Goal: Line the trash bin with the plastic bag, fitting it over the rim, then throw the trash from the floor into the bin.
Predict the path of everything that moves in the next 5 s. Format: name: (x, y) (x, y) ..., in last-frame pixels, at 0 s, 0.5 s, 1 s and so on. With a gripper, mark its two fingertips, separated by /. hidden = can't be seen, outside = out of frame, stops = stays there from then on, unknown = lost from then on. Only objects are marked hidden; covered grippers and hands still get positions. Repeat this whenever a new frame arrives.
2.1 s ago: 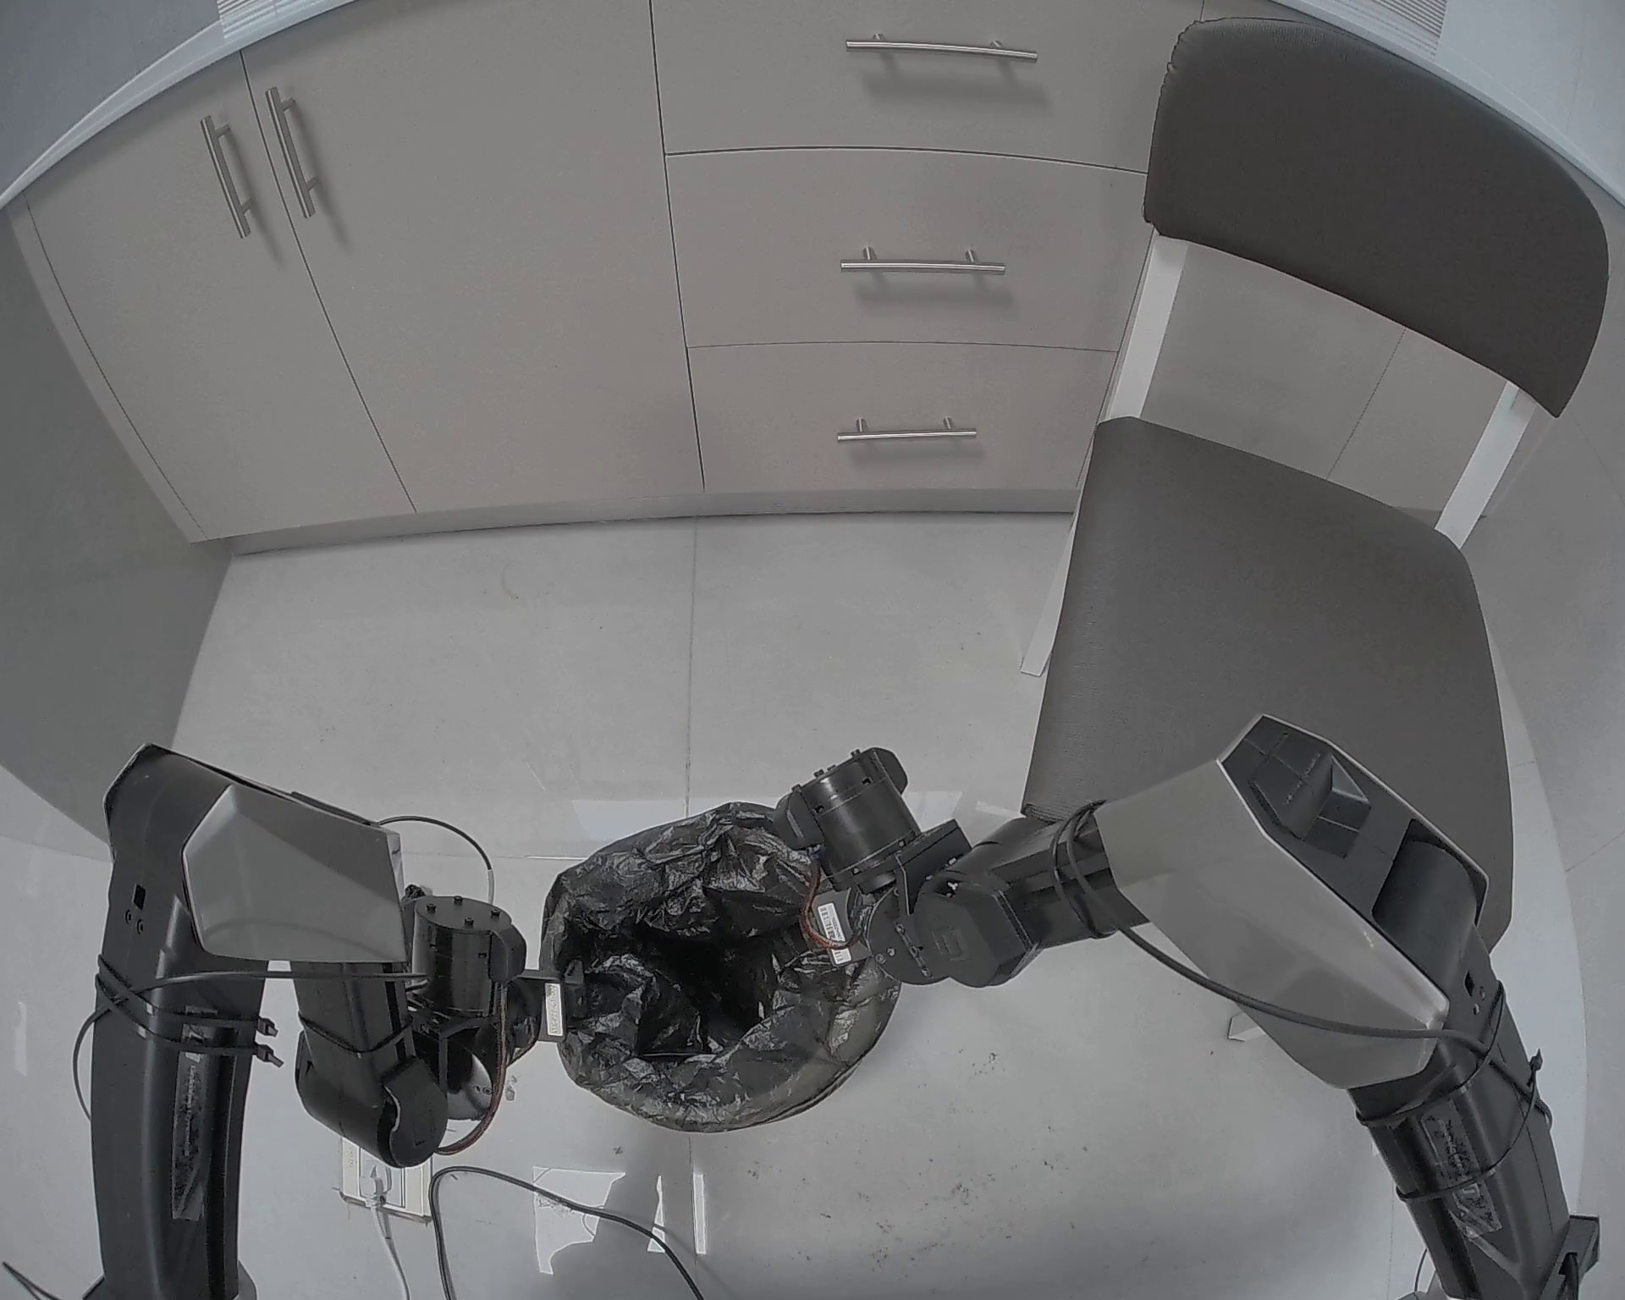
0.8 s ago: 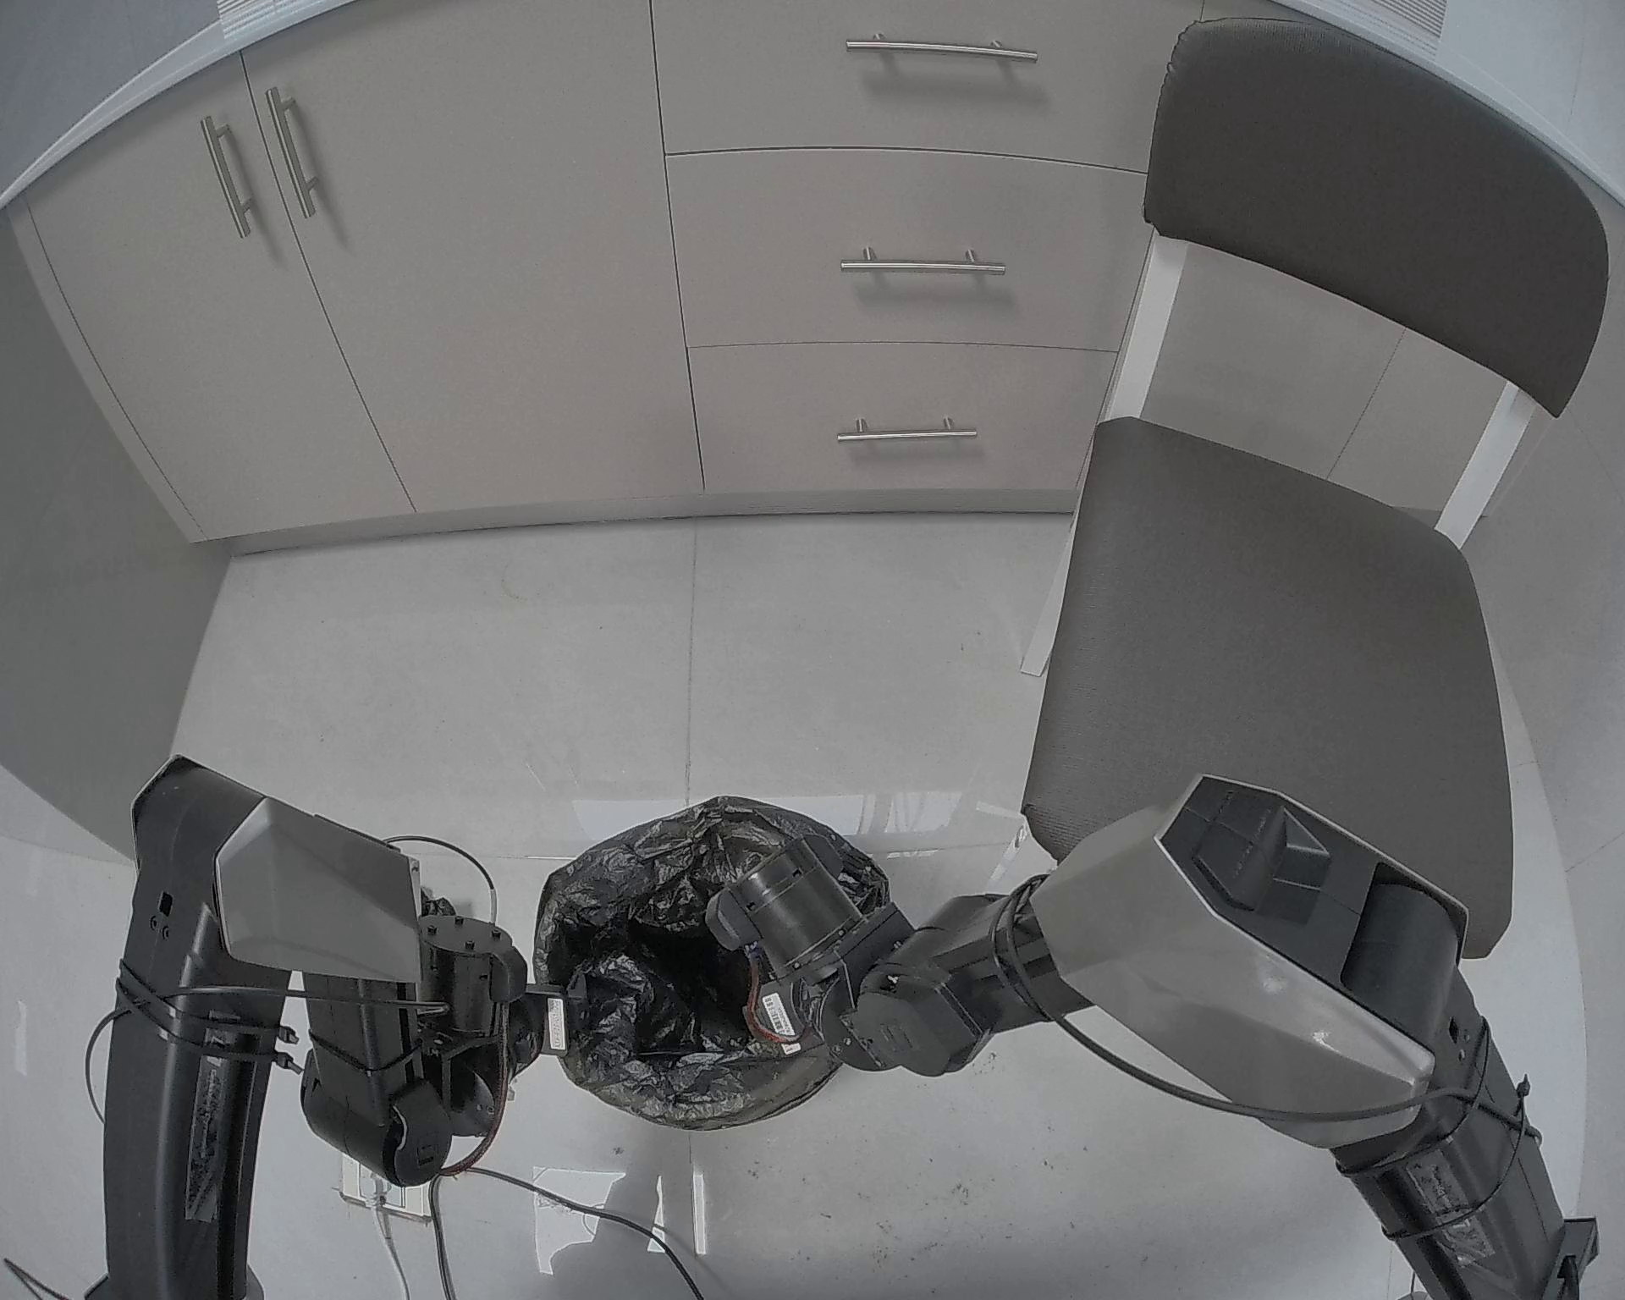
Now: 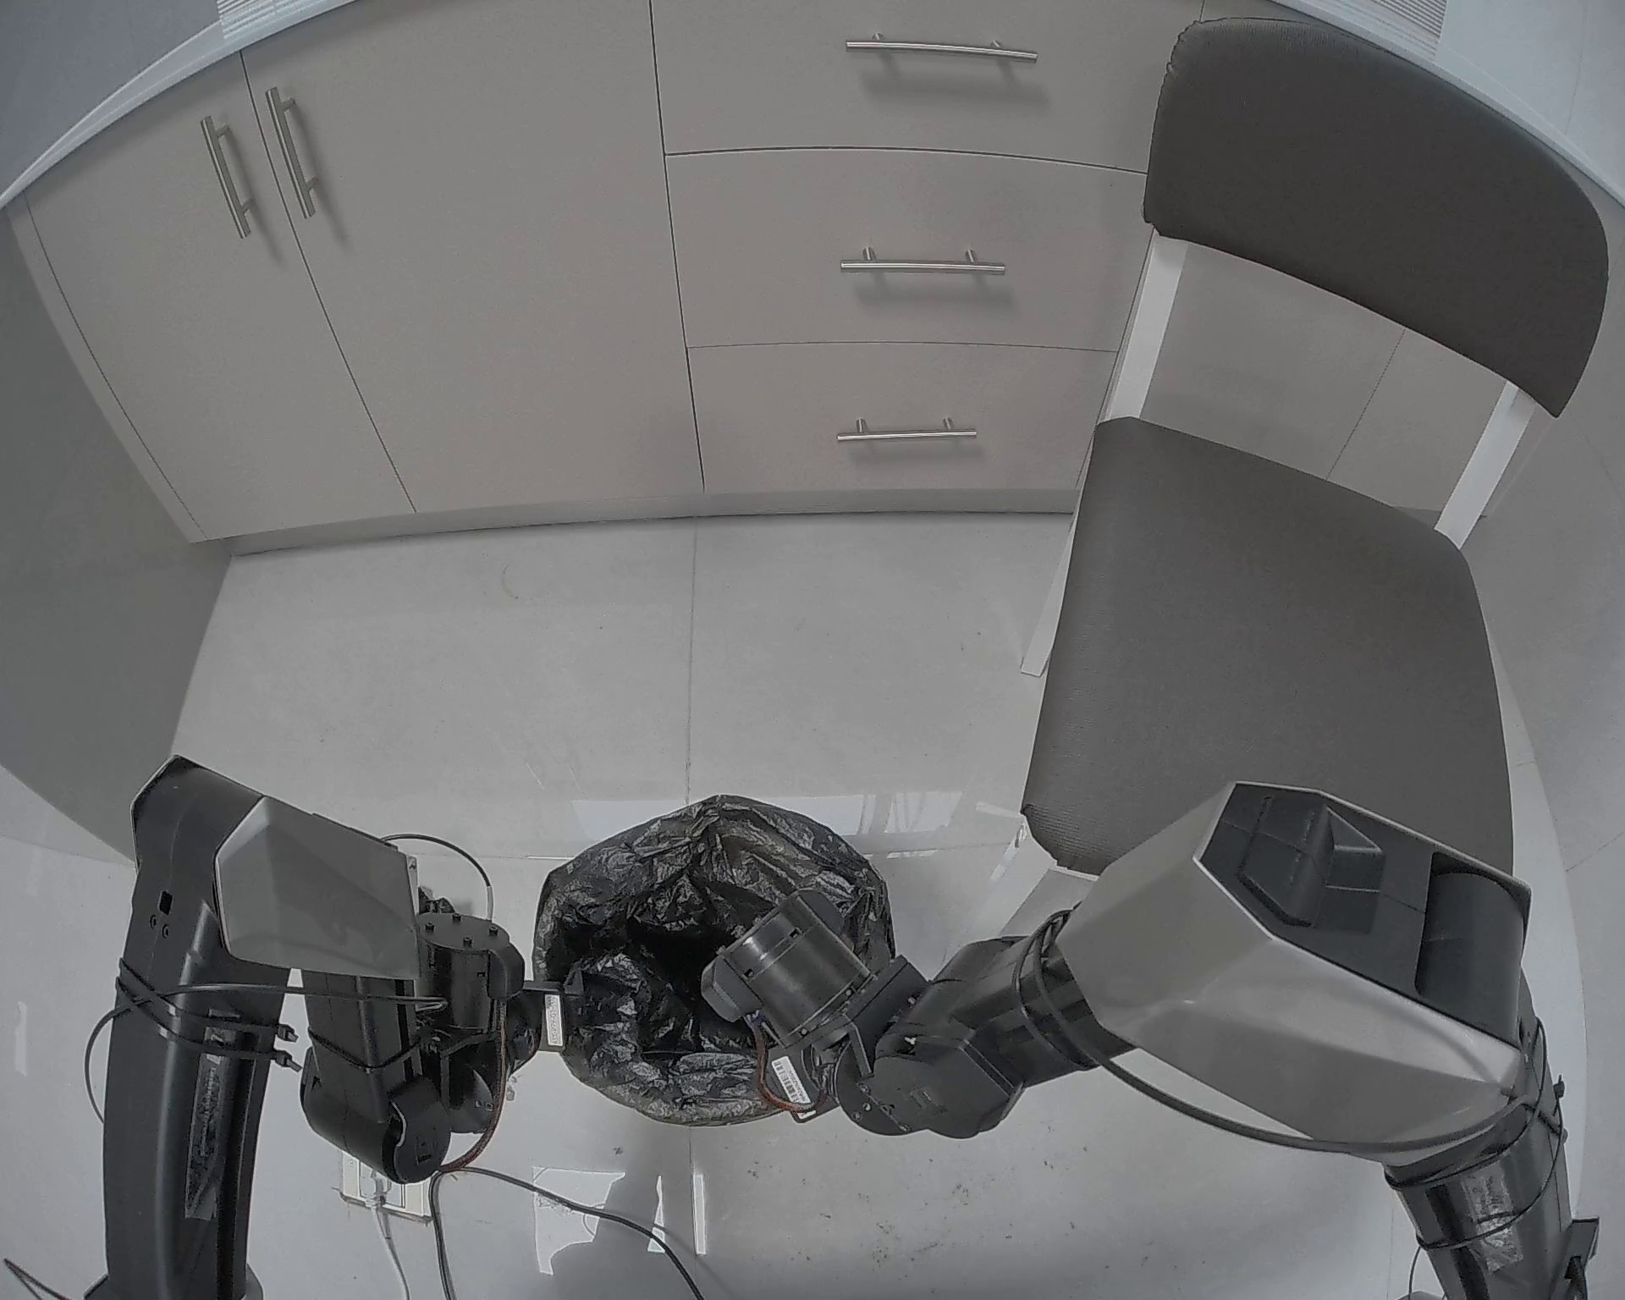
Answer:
robot's left gripper: (461, 968)/(573, 978) (461, 966)/(573, 975) (460, 950)/(572, 958) (479, 901)/(590, 903) (489, 891)/(598, 893) (486, 913)/(595, 913) (476, 918)/(588, 915) (468, 906)/(581, 899) (386, 888)/(497, 873) (367, 818)/(472, 795) (362, 783)/(457, 750)
robot's right gripper: (780, 1060)/(900, 1002) (768, 1082)/(891, 1024) (752, 1089)/(879, 1033) (753, 972)/(884, 932) (786, 985)/(911, 948) (801, 1051)/(923, 1006) (764, 1007)/(899, 967) (735, 953)/(883, 920) (808, 770)/(960, 765) (860, 674)/(998, 697) (874, 657)/(1009, 684)

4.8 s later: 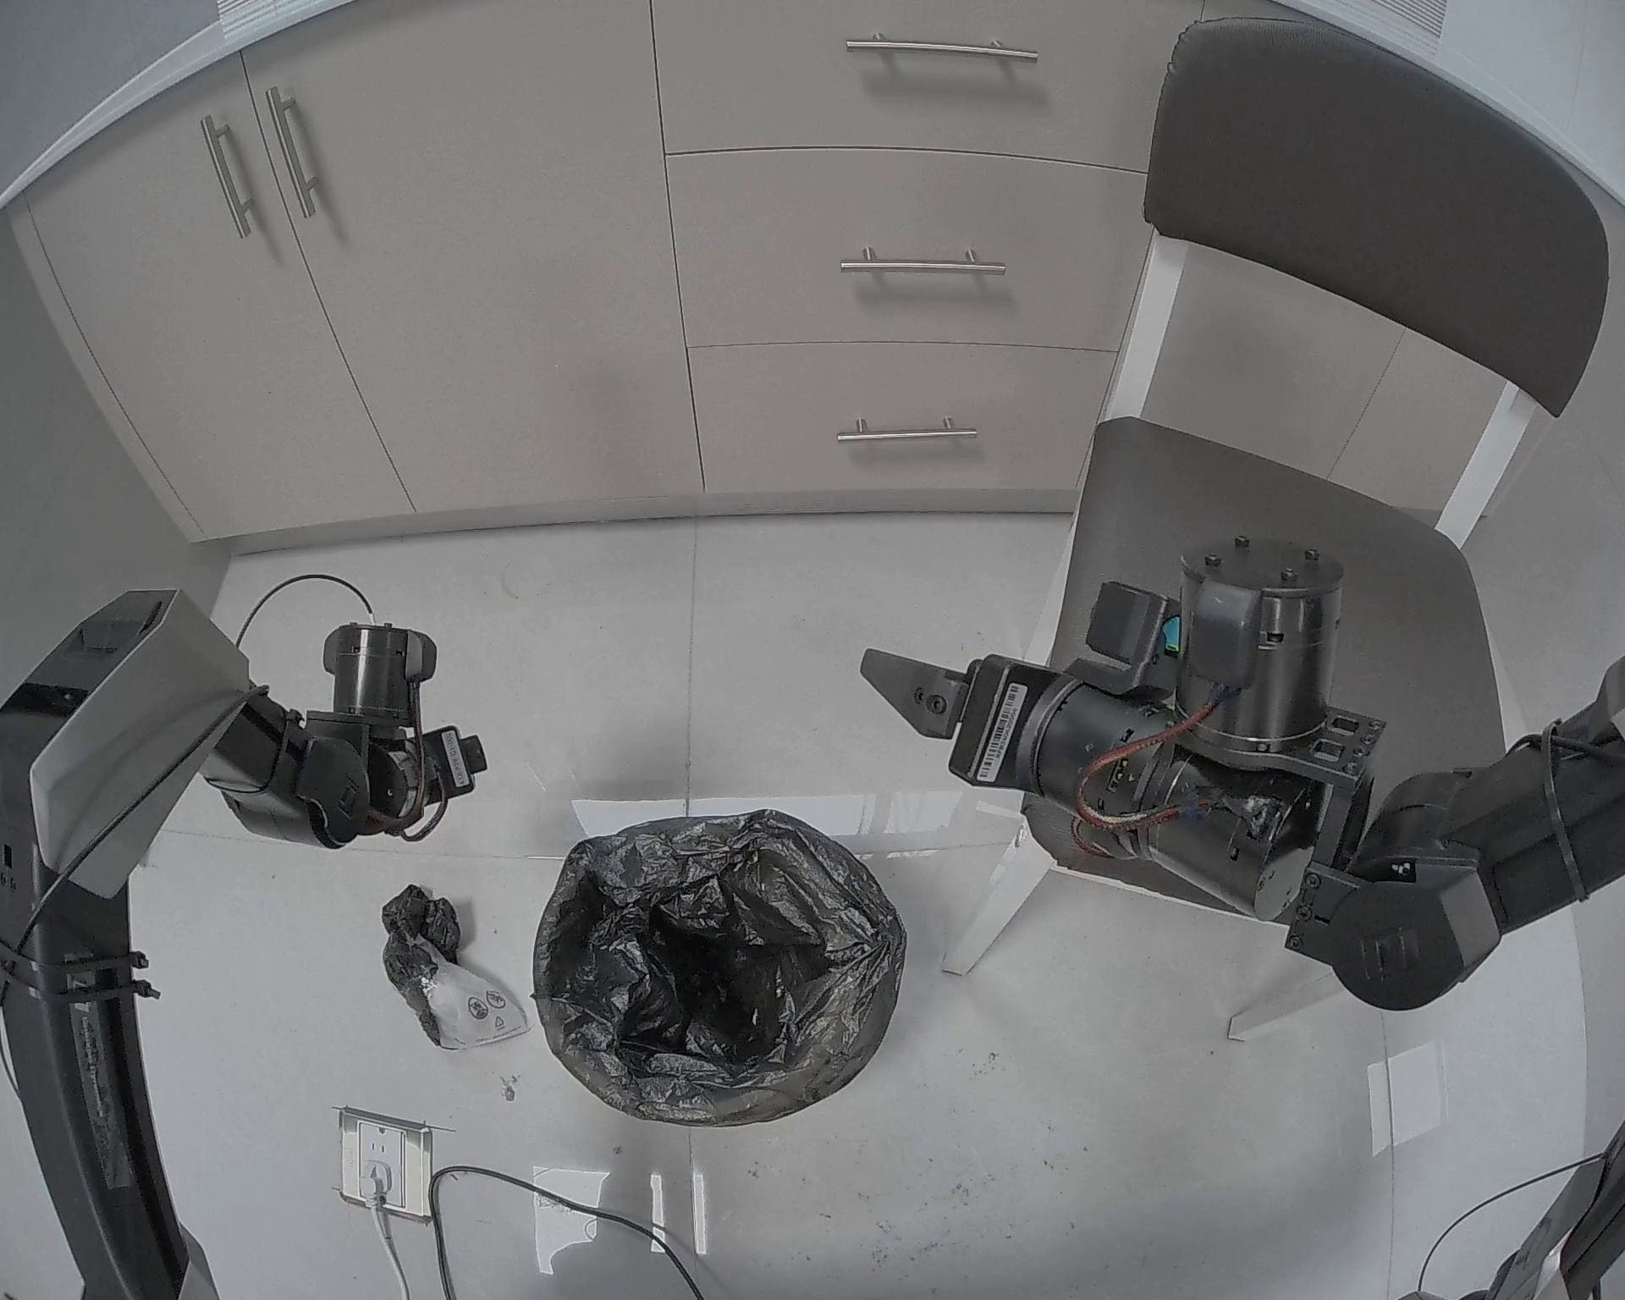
robot's left gripper: (371, 789)/(470, 759) (343, 763)/(430, 727) (351, 760)/(432, 713) (354, 793)/(431, 746) (347, 839)/(423, 791) (347, 884)/(422, 840) (351, 919)/(425, 877) (352, 944)/(428, 908) (355, 961)/(431, 928) (354, 972)/(431, 944) (355, 974)/(432, 947)
robot's right gripper: (873, 654)/(1008, 682) (869, 674)/(1004, 698) (859, 694)/(994, 715) (858, 704)/(992, 724) stops

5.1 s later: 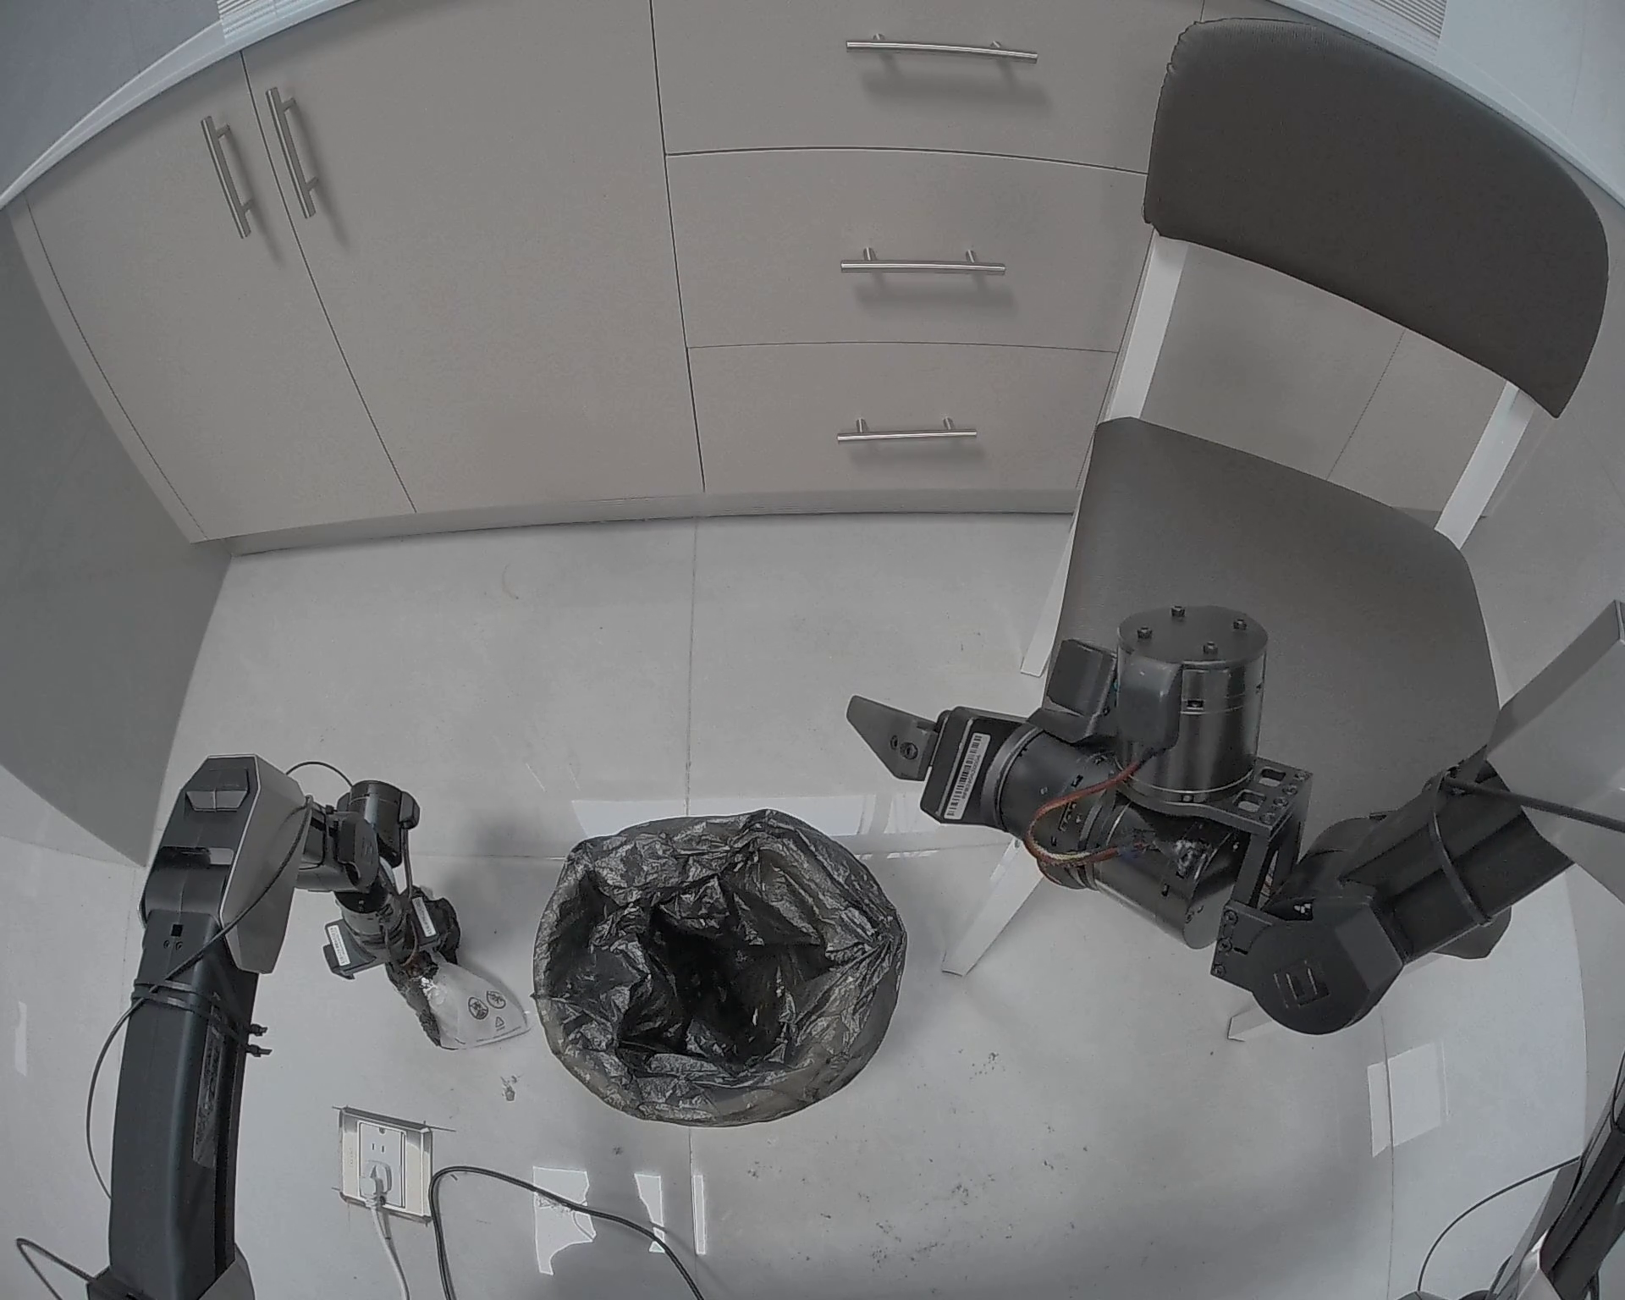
crumpled black and white plastic trash: (447, 975) (447, 978) (449, 999) (451, 1046) (457, 1070) (459, 992) (487, 904) (600, 913) (723, 968) (735, 976) (739, 984)
robot's left gripper: (355, 975)/(433, 949) (356, 979)/(435, 955) (402, 986)/(409, 984) (400, 1036)/(405, 1035) (417, 1090)/(422, 1088) (408, 996)/(412, 993) (415, 906)/(421, 903) (503, 897)/(511, 894) (633, 961)/(642, 960) (652, 969)/(660, 967) (662, 954)/(670, 953)
robot's right gripper: (860, 706)/(988, 726) (864, 702)/(992, 723) (867, 699)/(994, 721) (870, 697)/(997, 719) (868, 709)/(995, 727) (867, 717)/(995, 733) (881, 685)/(1009, 705) (892, 665)/(1021, 687) (901, 638)/(1024, 666) stops

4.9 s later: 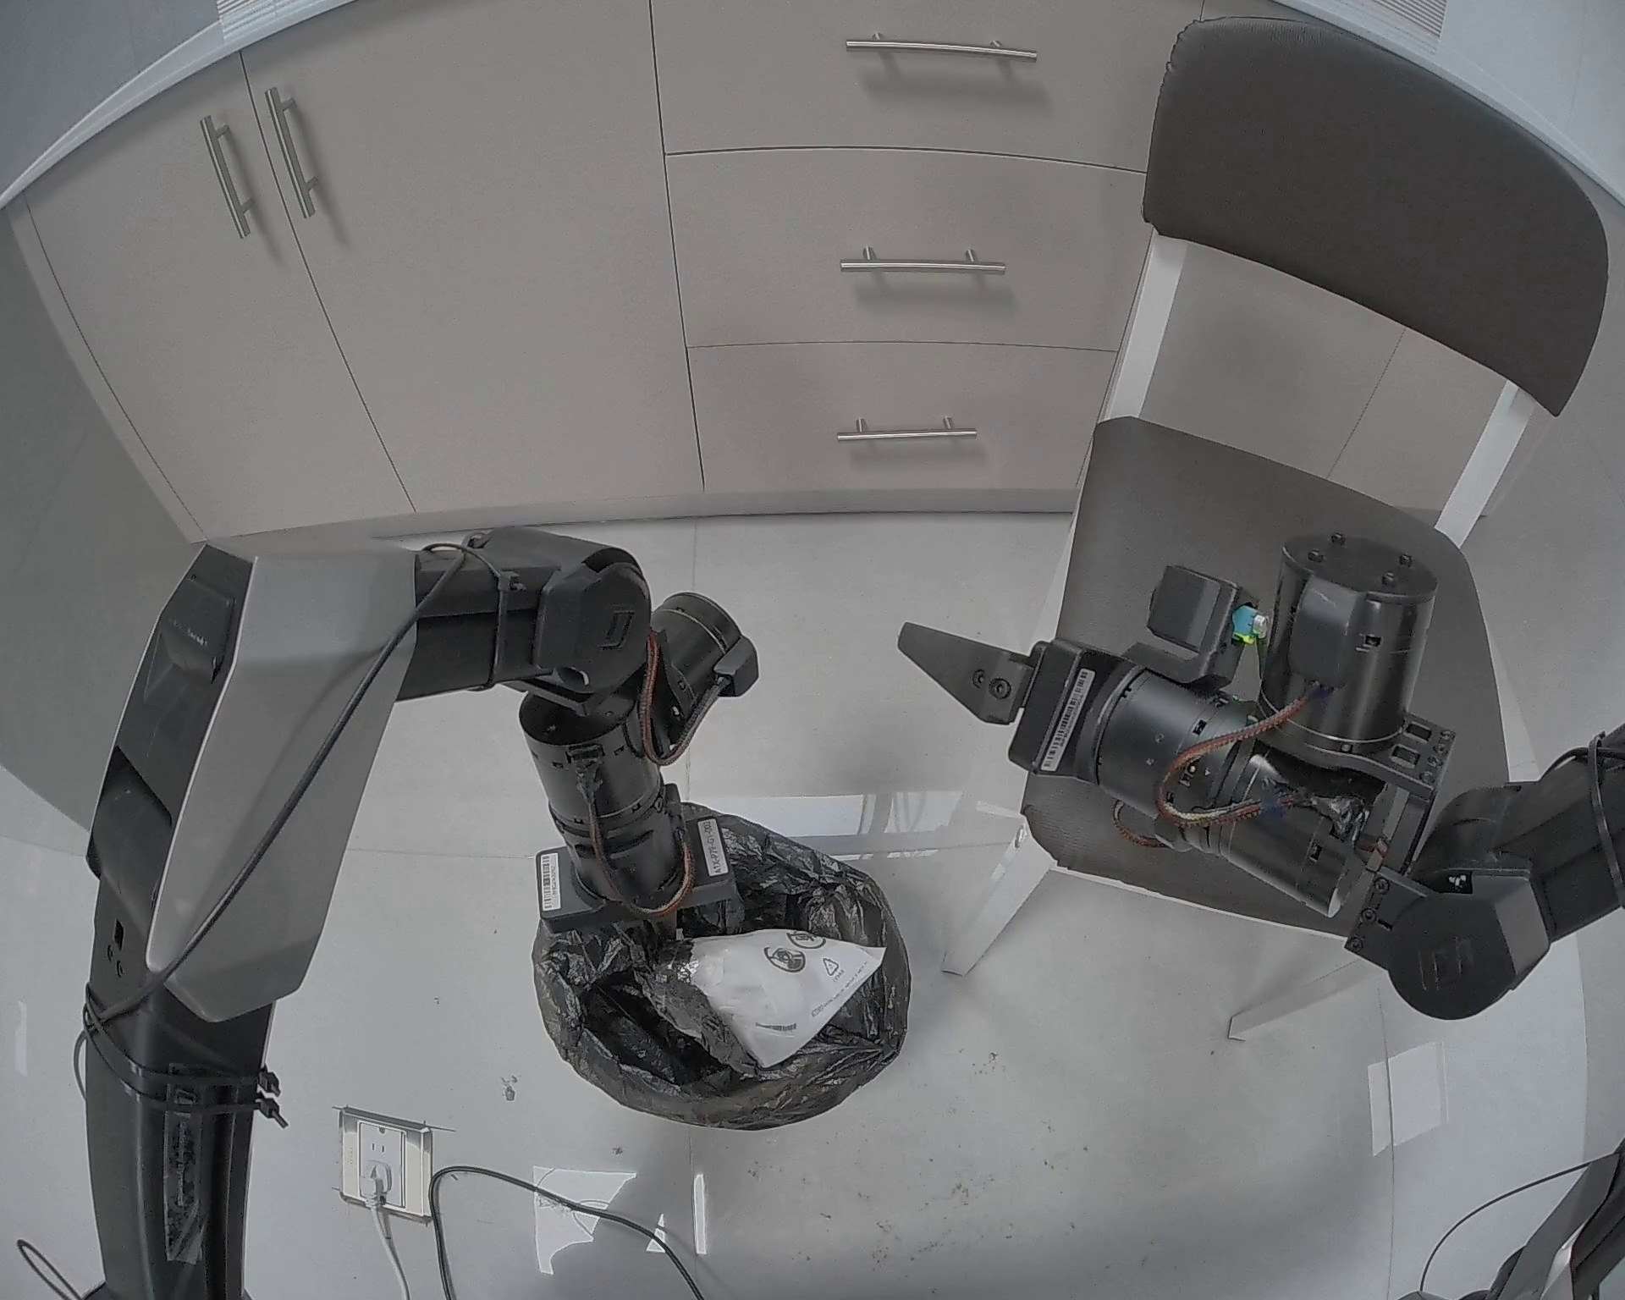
crumpled black and white plastic trash: (744, 983) (717, 988) (697, 994) (701, 998) (705, 1002) stops
robot's left gripper: (660, 956)/(669, 954) (622, 960)/(732, 936) (617, 971)/(759, 943) (674, 969)/(682, 969) (693, 997)/(698, 998) (689, 992)/(694, 992) (684, 994)/(688, 995) (686, 987)/(691, 988) (705, 943)/(710, 944) (703, 950)/(708, 951) (702, 974)/(706, 975)
robot's right gripper: (910, 629)/(1033, 658) (910, 630)/(1032, 659) (911, 632)/(1033, 660) (917, 599)/(1037, 633) (927, 591)/(1044, 626) (941, 580)/(1053, 618) (944, 573)/(1052, 612) (949, 562)/(1056, 604) (953, 551)/(1060, 595) (959, 528)/(1061, 573) (954, 538)/(1056, 581)

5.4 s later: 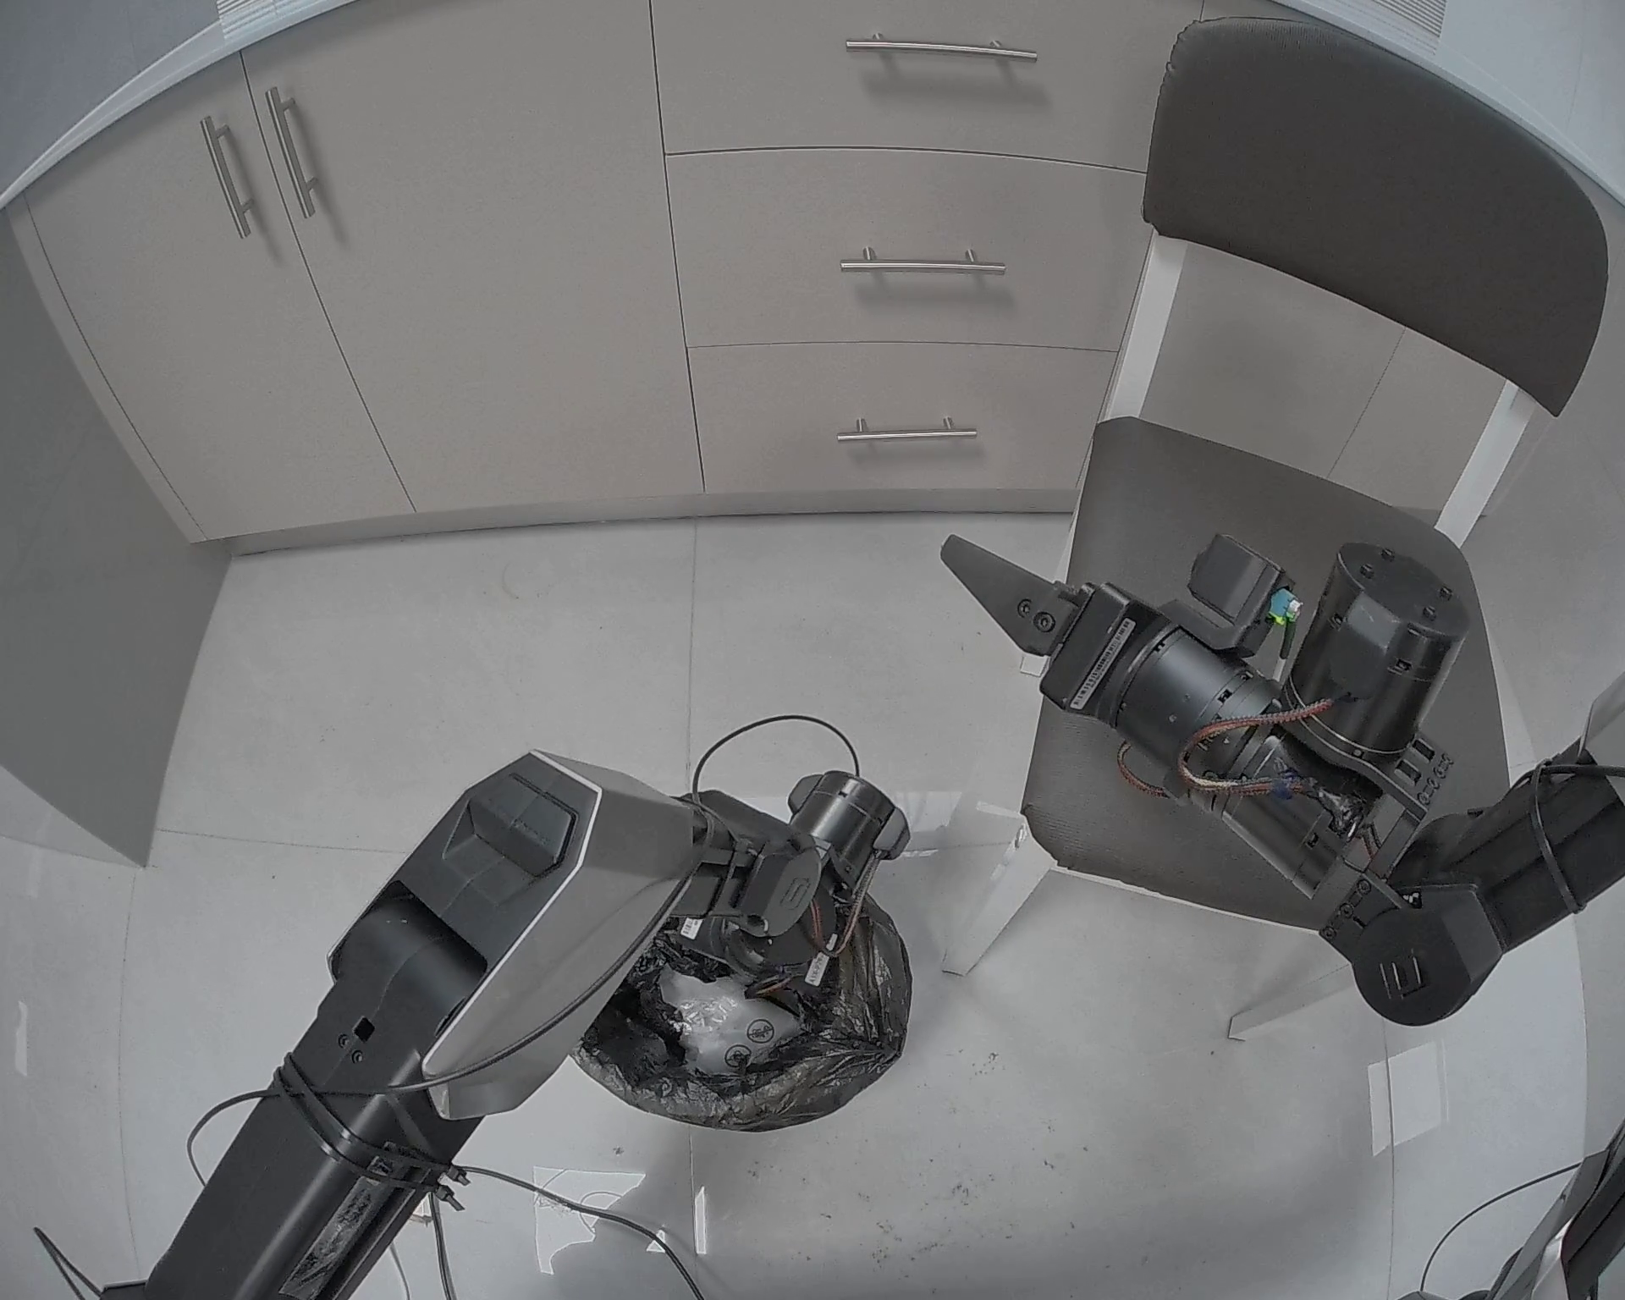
robot's left gripper: (744, 947)/(748, 949) (730, 842)/(735, 845) (480, 783)/(487, 788) (44, 691)/(49, 696) outside outside outside outside (38, 1079)/(42, 1080) (106, 1112)/(111, 1115) (127, 1121)/(132, 1124)
robot's right gripper: (954, 543)/(1056, 585) (948, 560)/(1052, 599) (944, 584)/(1051, 615) (1141, 536)/(1241, 574) (1517, 507)/(1577, 546) outside outside outside outside (1579, 1056)/outside (1521, 1105)/(1605, 1033)

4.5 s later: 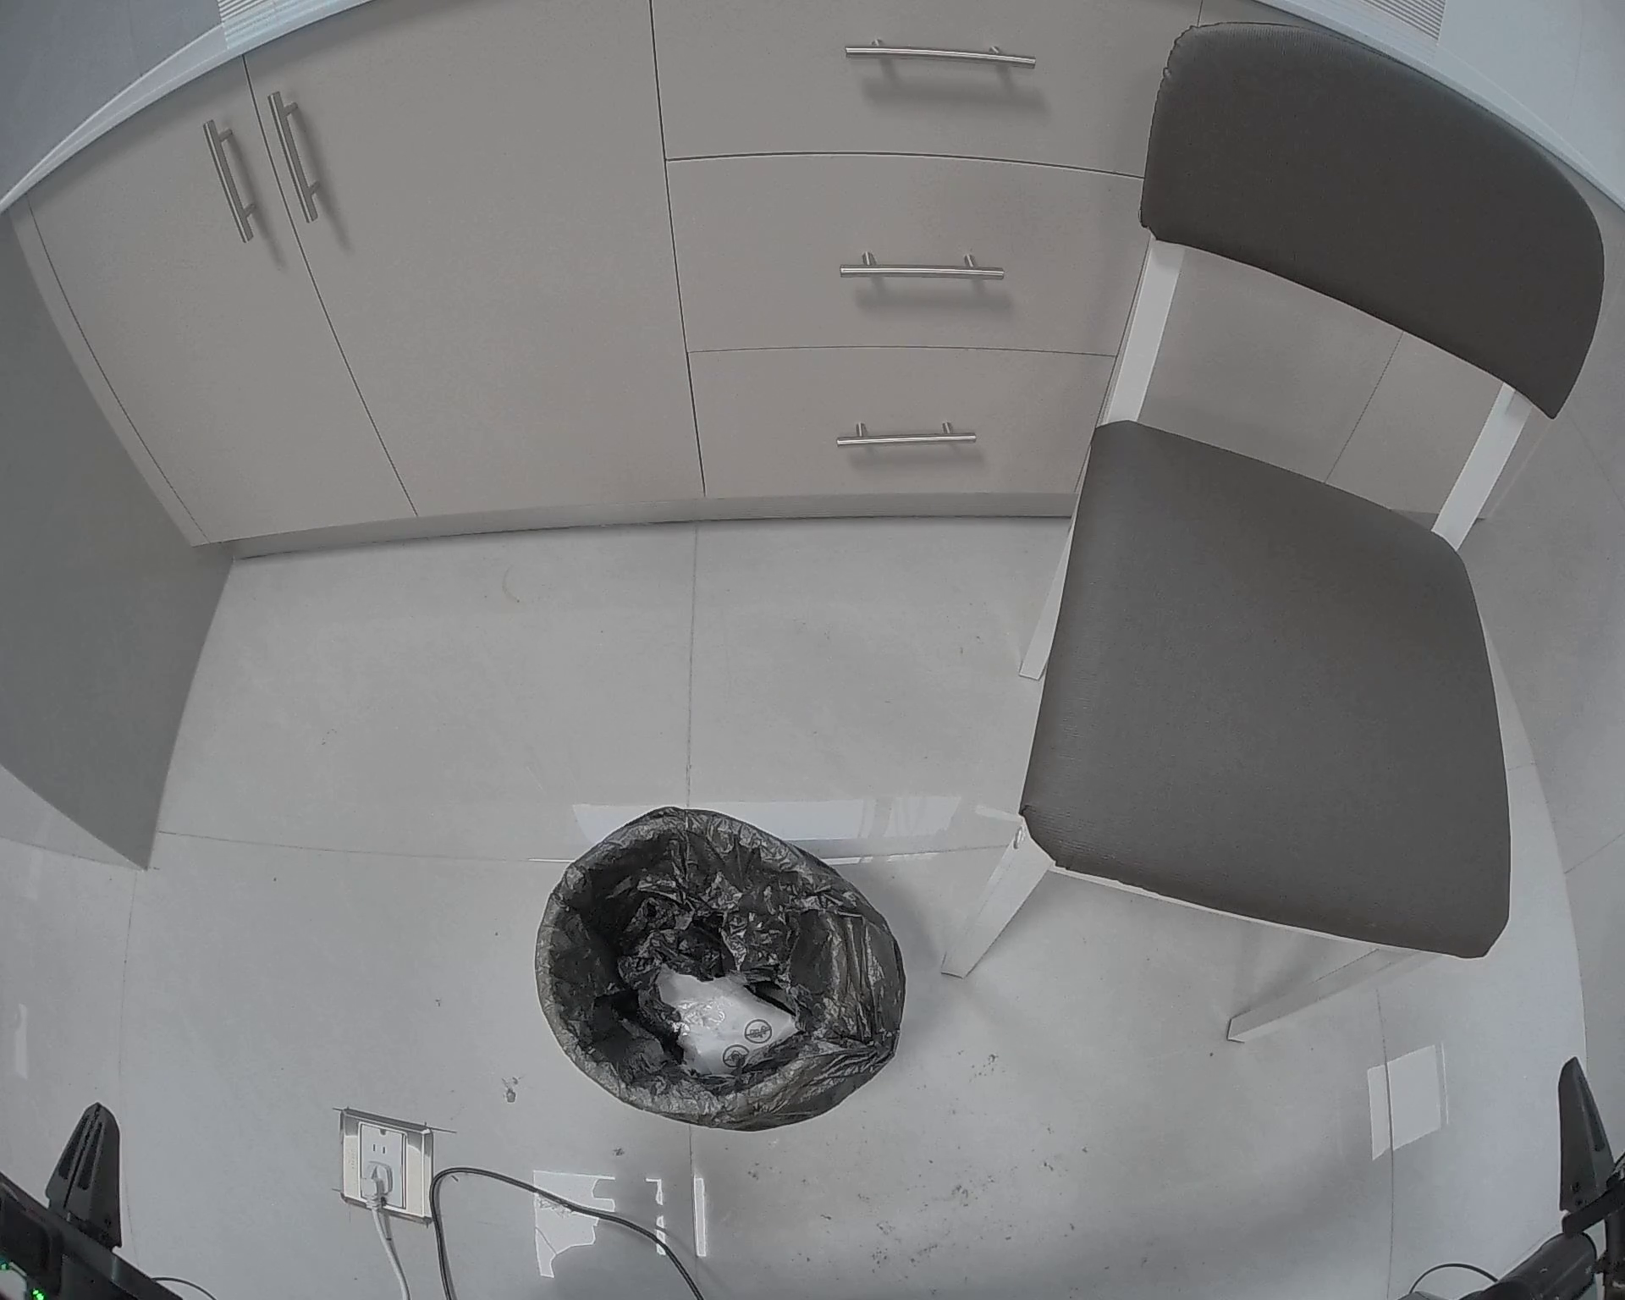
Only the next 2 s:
robot's right gripper: (1579, 1056)/outside (1521, 1105)/(1605, 1033) stops

